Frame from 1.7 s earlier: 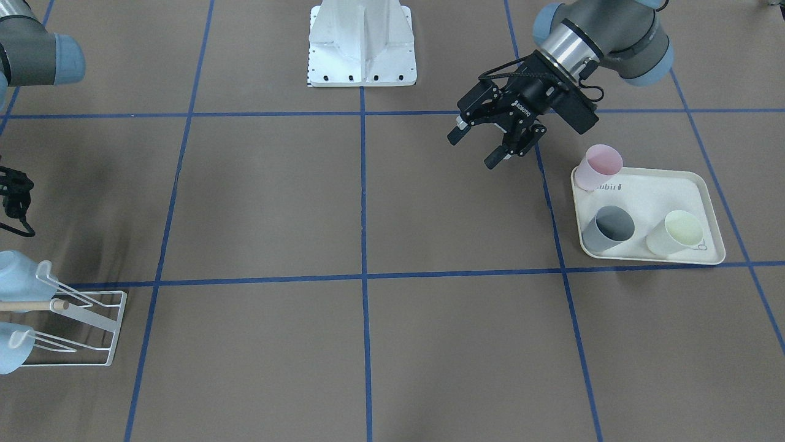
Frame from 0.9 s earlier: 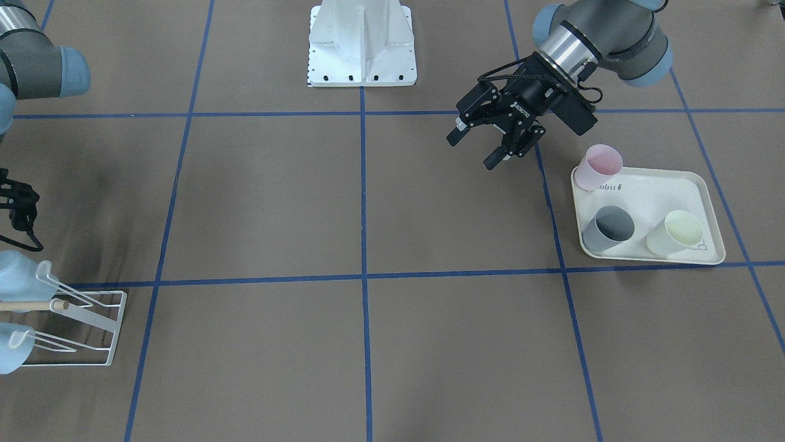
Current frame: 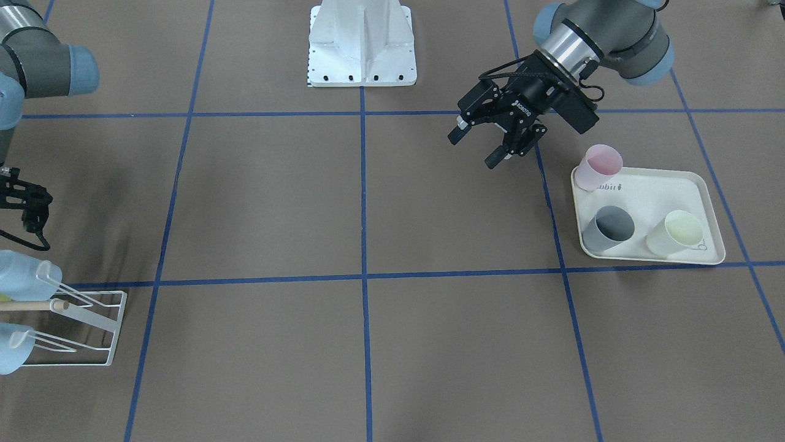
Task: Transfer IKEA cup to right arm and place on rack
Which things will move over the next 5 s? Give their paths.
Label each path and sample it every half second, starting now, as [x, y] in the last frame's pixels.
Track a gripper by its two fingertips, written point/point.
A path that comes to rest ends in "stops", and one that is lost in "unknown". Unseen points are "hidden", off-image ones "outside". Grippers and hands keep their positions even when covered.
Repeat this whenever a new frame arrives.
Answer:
pink cup: [599, 167] [599, 167] [599, 167] [599, 167] [599, 167] [599, 167] [599, 167] [599, 167] [599, 167] [600, 167] [604, 146]
robot's left gripper: [487, 165]/[453, 142] [532, 170]/[496, 148] [617, 180]/[574, 160] [655, 182]/[611, 168] [670, 195]/[628, 183] [668, 191]/[628, 178] [658, 182]/[619, 169] [641, 178]/[604, 164] [627, 177]/[611, 171] [621, 174]/[617, 173] [624, 163]/[623, 163]
robot's right gripper: outside [55, 246]/[24, 277] [199, 207]/[155, 229] [291, 174]/[247, 194] [311, 164]/[266, 185] stops

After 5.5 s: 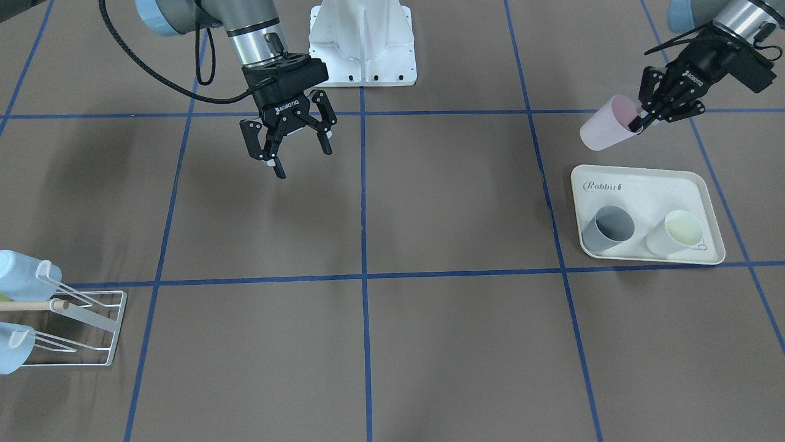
pink cup: [610, 123] [538, 98] [464, 82] [442, 83] [420, 83] [401, 84] [398, 86] [394, 88] [390, 88] stops
robot's left gripper: [633, 133]/[632, 132] [564, 111]/[563, 110] [488, 97]/[487, 96] [447, 95]/[447, 94] [428, 97]/[427, 97] [422, 96]/[421, 95] [419, 98]/[419, 98] [417, 100]/[416, 99] [412, 100]/[412, 100] stops
robot's right gripper: [326, 156]/[284, 178] [368, 115]/[336, 145] [392, 94]/[367, 128] [395, 89]/[372, 124] [397, 86]/[374, 120] [396, 86]/[375, 119] [396, 86]/[375, 119] [397, 86]/[376, 119] [397, 85]/[376, 118] stops

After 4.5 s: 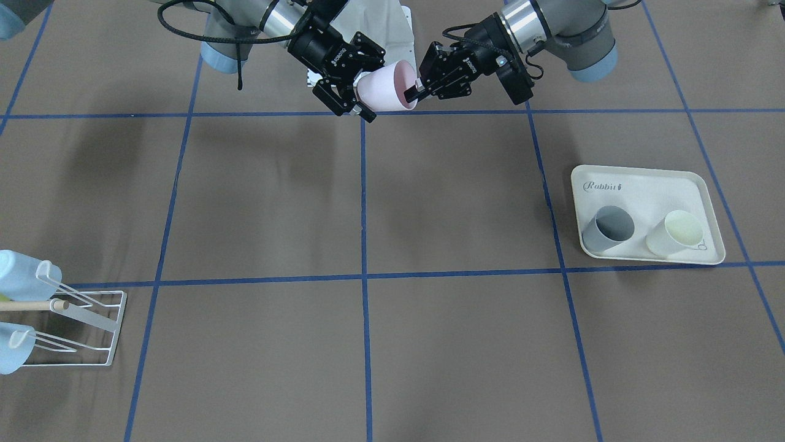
pink cup: [386, 87] [387, 86] [387, 88] [384, 96] [380, 104] [329, 149] [247, 185] [165, 220] [107, 239] [72, 243] [43, 248]
robot's left gripper: [408, 100]/[407, 99] [408, 100]/[407, 100] [408, 100]/[406, 98] [424, 108]/[403, 84] [453, 121]/[427, 93] [478, 134]/[451, 106] stops
robot's right gripper: [397, 86]/[376, 118] [399, 87]/[380, 115] [400, 87]/[383, 112] [399, 88]/[383, 113] [390, 105]/[373, 129] [348, 159]/[326, 180] [275, 204]/[248, 222] [166, 223]/[141, 242] [61, 236]/[51, 259] [26, 238]/[23, 262] [18, 239]/[16, 264]

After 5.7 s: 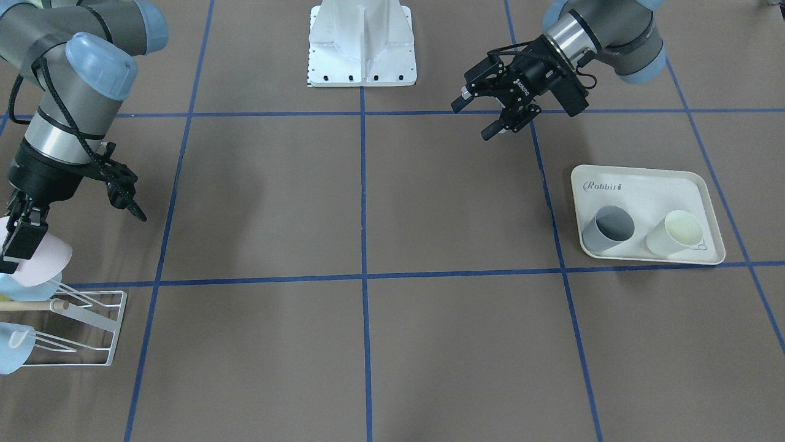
pink cup: [33, 253] [34, 257] [34, 260] [36, 262] [39, 263] [47, 266] [55, 270] [63, 274] stops
robot's left gripper: [482, 136]/[454, 110] [481, 137]/[454, 110] [482, 137]/[454, 111] [481, 137]/[454, 111] [481, 137]/[454, 111] [481, 137]/[454, 110] [482, 137]/[455, 111] [541, 157]/[509, 133] [656, 195]/[612, 176] [759, 231]/[705, 217] [775, 253]/[722, 241]
robot's right gripper: [6, 244]/[4, 271] [6, 248]/[5, 276] [9, 252]/[9, 280] [13, 254]/[13, 282] [16, 255]/[14, 283] [18, 253]/[15, 283] [38, 256]/[31, 285] [145, 237]/[118, 258] [258, 201]/[214, 218] [335, 167]/[285, 183] [359, 155]/[310, 172]

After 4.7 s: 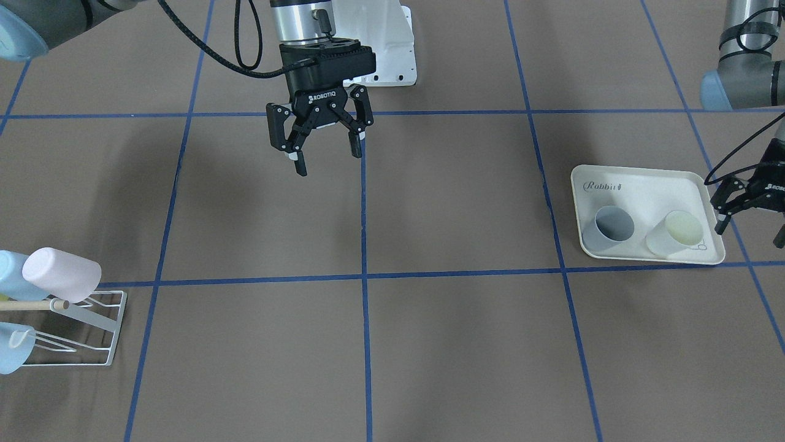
pale cream cup: [675, 233] [675, 233] [675, 233] [674, 234] [674, 234] [679, 229] [668, 209] [577, 165] [486, 122] [452, 114] [420, 108]
robot's left gripper: [774, 244]/[720, 231] [770, 253]/[720, 241] [735, 243]/[692, 230] [715, 243]/[685, 233] [704, 243]/[689, 238] [695, 239]/[694, 238] [724, 221]/[723, 221] [661, 171]/[660, 171] [519, 136]/[519, 136] [451, 129]/[451, 128] [426, 120]/[425, 120]
robot's right gripper: [354, 158]/[303, 175] [360, 155]/[311, 172] [359, 155]/[310, 172] [355, 157]/[307, 174] [354, 158]/[306, 175] [352, 159]/[304, 176] [353, 165]/[305, 181] [366, 157]/[324, 182] [372, 134]/[333, 162] [381, 108]/[351, 139] [384, 104]/[356, 134]

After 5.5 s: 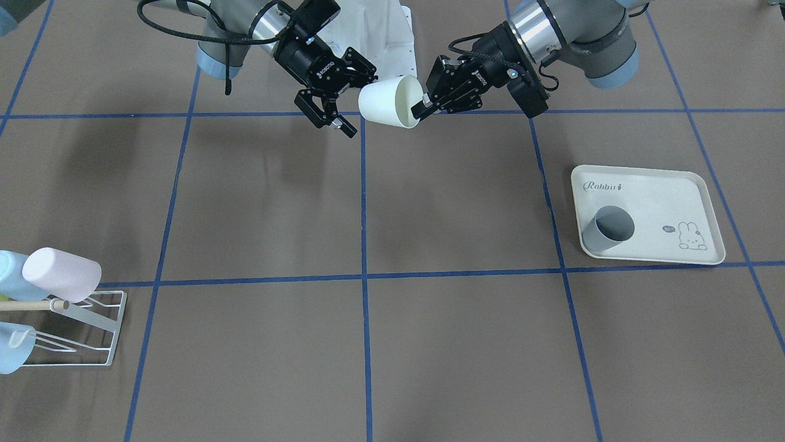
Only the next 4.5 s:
pale cream cup: [391, 102] [384, 103] [380, 106] [380, 106] [379, 106] [379, 106] [379, 106] [346, 146] [297, 206] [266, 243]
robot's left gripper: [415, 115]/[415, 115] [408, 115]/[408, 115] [403, 119]/[402, 119] [402, 121]/[402, 121] [402, 121]/[402, 121] [402, 121]/[402, 120] [416, 128]/[398, 113] [444, 140]/[415, 114] [454, 148]/[425, 122] [456, 151]/[426, 127]
robot's right gripper: [385, 104]/[357, 134] [386, 102]/[358, 133] [387, 101]/[359, 131] [389, 102]/[364, 129] [389, 103]/[366, 128] [389, 104]/[368, 127] [389, 104]/[368, 127] [376, 125]/[354, 146] [319, 199]/[291, 214] [227, 259]/[203, 276]

